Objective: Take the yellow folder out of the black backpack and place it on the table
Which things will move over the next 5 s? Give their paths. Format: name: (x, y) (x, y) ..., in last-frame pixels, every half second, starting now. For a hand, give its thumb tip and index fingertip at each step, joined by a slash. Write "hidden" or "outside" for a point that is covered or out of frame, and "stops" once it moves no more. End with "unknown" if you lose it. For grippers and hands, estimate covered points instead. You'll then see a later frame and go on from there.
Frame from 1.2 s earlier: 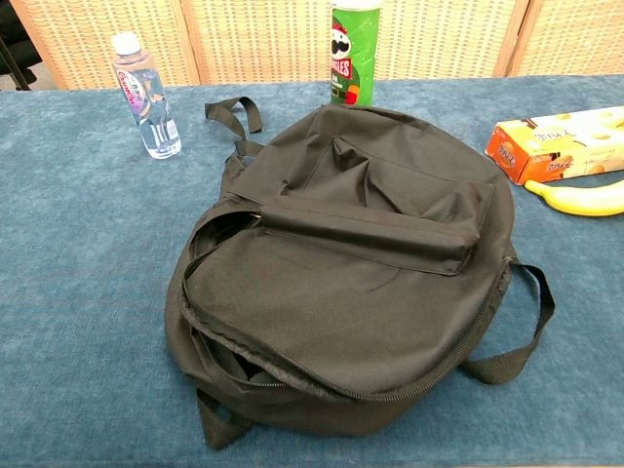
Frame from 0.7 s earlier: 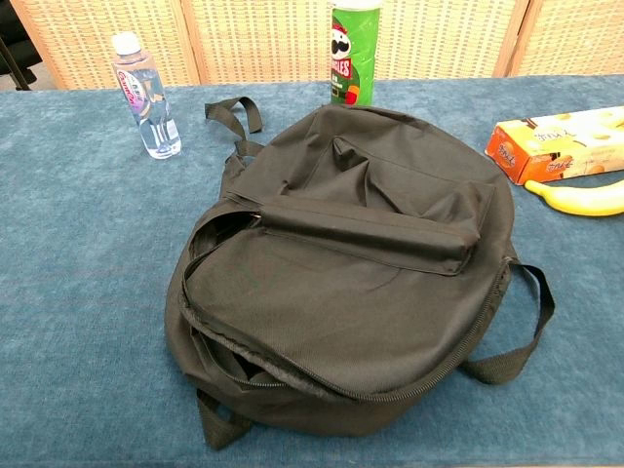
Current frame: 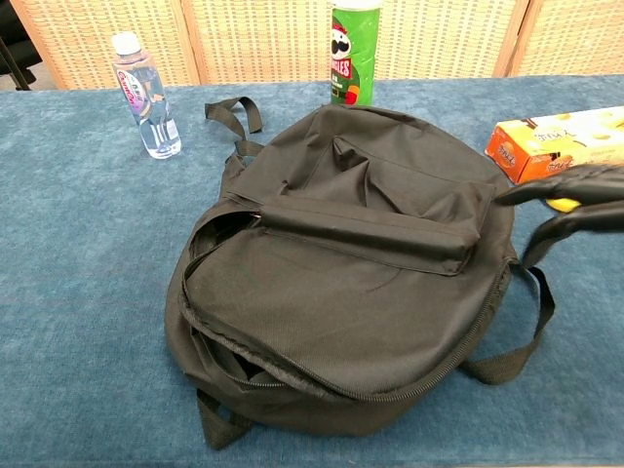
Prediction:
black backpack: (341, 269) (341, 269) (340, 268) (337, 264) (335, 258) (338, 234) (339, 231) (341, 226) (342, 221) (343, 218) (344, 214)
yellow and white folder: hidden hidden hidden hidden (337, 262) (337, 262) (337, 262) (337, 262) (338, 261) (342, 259) (351, 256)
left robot hand: outside outside outside outside outside (44, 242)/(93, 133) (152, 276)/(238, 178) (228, 304)/(317, 224) (260, 319)/(351, 255) (274, 323)/(364, 255) (300, 311)/(374, 261)
right robot hand: (622, 375)/(525, 266) (514, 371)/(433, 297) (437, 313)/(407, 298) (421, 222)/(410, 226) (421, 128)/(412, 121) (440, 97)/(434, 90) (440, 92)/(434, 84) (448, 84)/(442, 76) (453, 77)/(448, 69) (456, 73)/(451, 64) (457, 66)/(451, 57)

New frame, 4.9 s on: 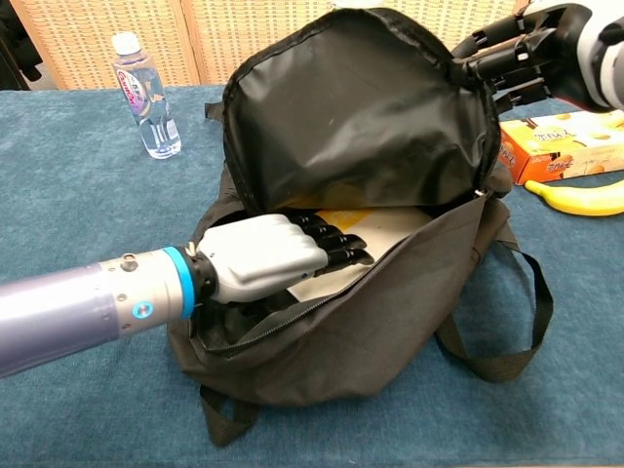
black backpack: (343, 214) (345, 210) (347, 203) (353, 195) (371, 187) (389, 195) (398, 208) (399, 214) (400, 217) (397, 227) (392, 246)
yellow and white folder: (350, 256) (355, 254) (358, 248) (356, 234) (329, 200) (251, 135) (146, 44) (54, 54) (34, 164) (29, 242) (29, 242)
left robot hand: (295, 314)/(373, 260) (318, 297)/(376, 263) (327, 283)/(372, 256) (333, 257)/(368, 233) (315, 205)/(332, 178) (212, 125)/(227, 96) (39, 5)/(63, 0) (9, 10)/(27, 0) (25, 162)/(75, 96) outside outside
right robot hand: (455, 67)/(449, 58) (462, 59)/(456, 50) (468, 48)/(463, 39) (480, 37)/(474, 26) (507, 25)/(501, 13) (533, 45)/(527, 35) (543, 70)/(536, 61) (543, 80)/(536, 70) (543, 93)/(536, 82) (542, 116)/(532, 99) (569, 161)/(512, 99)

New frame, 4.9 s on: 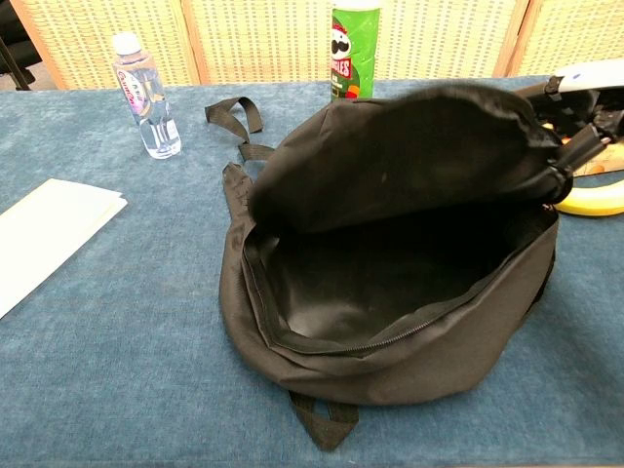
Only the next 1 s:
right robot hand: (556, 168)/(507, 98) (622, 137)/(531, 100) outside

